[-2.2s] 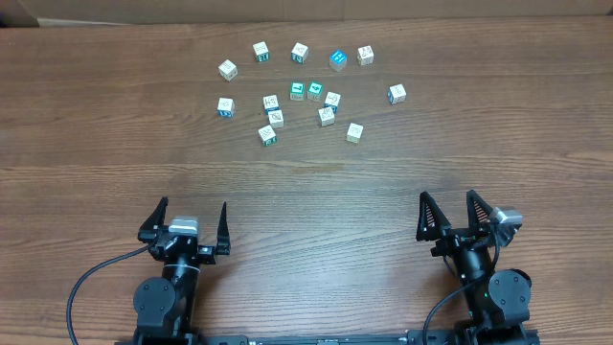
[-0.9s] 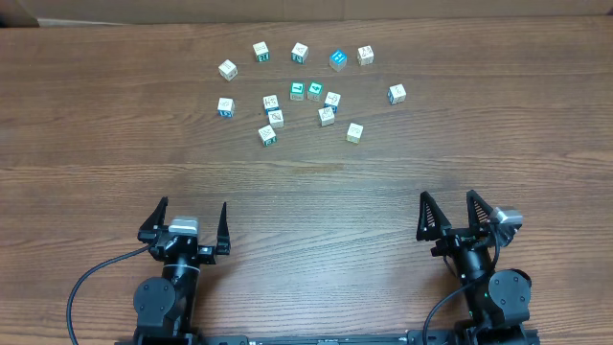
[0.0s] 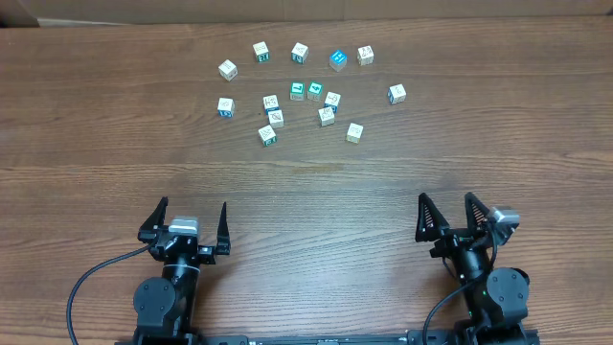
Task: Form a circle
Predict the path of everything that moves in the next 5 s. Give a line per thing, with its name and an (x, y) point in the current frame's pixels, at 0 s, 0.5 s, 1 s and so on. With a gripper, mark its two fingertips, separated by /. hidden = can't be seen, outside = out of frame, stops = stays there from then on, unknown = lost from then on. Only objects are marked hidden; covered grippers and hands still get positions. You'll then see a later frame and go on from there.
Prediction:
robot's right gripper: (424, 197)/(466, 195) (444, 191)/(489, 187) (458, 159)/(509, 160) (472, 91)/(534, 97) (457, 12)/(521, 23) (429, 24)/(487, 35) (426, 21)/(483, 31) (452, 23)/(453, 23) (380, 56)/(391, 57) (332, 89)/(356, 90) (319, 105)/(346, 106)

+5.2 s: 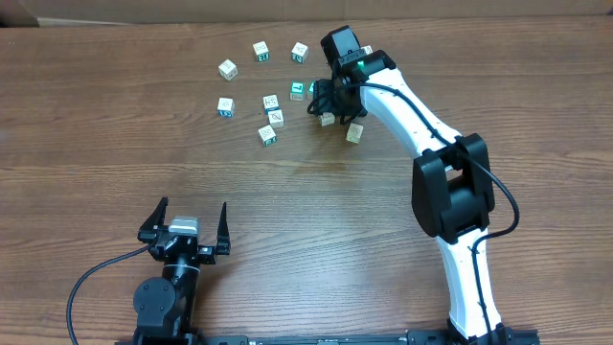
white picture block: (327, 116) (327, 116) (327, 116) (327, 116) (325, 116) (320, 117) (316, 118) stops
robot's right gripper: (318, 106)/(344, 106) (312, 108)/(338, 108) (311, 107)/(336, 107) (312, 106)/(334, 107) (315, 103)/(335, 103) (317, 106)/(337, 108) (307, 114)/(327, 116) (304, 115)/(324, 116) (311, 113)/(335, 115) (338, 128)/(361, 131) (352, 157)/(352, 157)

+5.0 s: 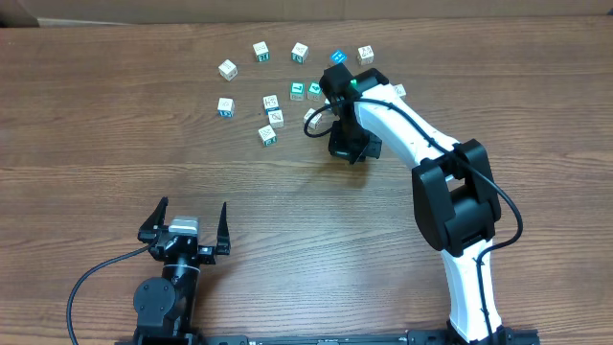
robot's right gripper: (353, 158)/(353, 158) (355, 108)/(355, 108) (318, 98)/(342, 102) (301, 111)/(329, 115) (307, 114)/(327, 117) (306, 113)/(328, 118) (315, 121)/(327, 124) stops

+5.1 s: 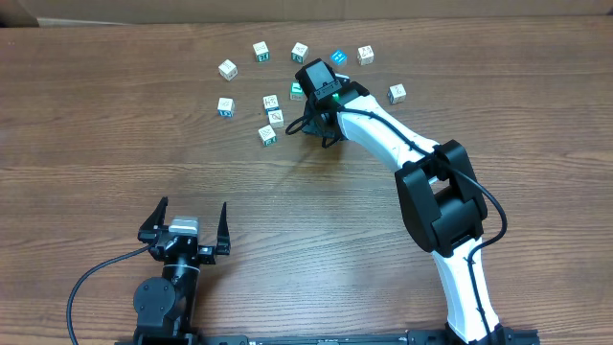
robot's right gripper: (315, 124)/(331, 127) (315, 124)/(331, 127) (317, 125)/(329, 127) (319, 128)/(331, 130) (321, 131)/(333, 133) (316, 131)/(339, 134) (308, 130)/(347, 136) (312, 129)/(342, 134) stops

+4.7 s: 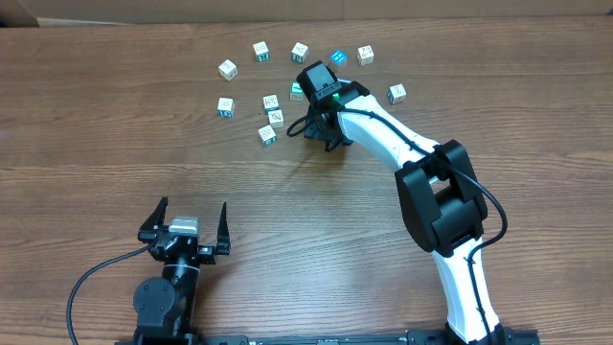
white picture block: hidden hidden hidden hidden hidden hidden hidden (326, 127) (326, 127) (328, 131) (322, 149)
robot's right gripper: (316, 130)/(339, 134) (316, 130)/(339, 134) (317, 131)/(339, 134) (317, 131)/(339, 134) (317, 131)/(339, 134) (317, 131)/(339, 134) (316, 130)/(338, 133) (319, 122)/(336, 125) (321, 120)/(336, 122) (327, 123)/(336, 124) (319, 145)/(328, 145)

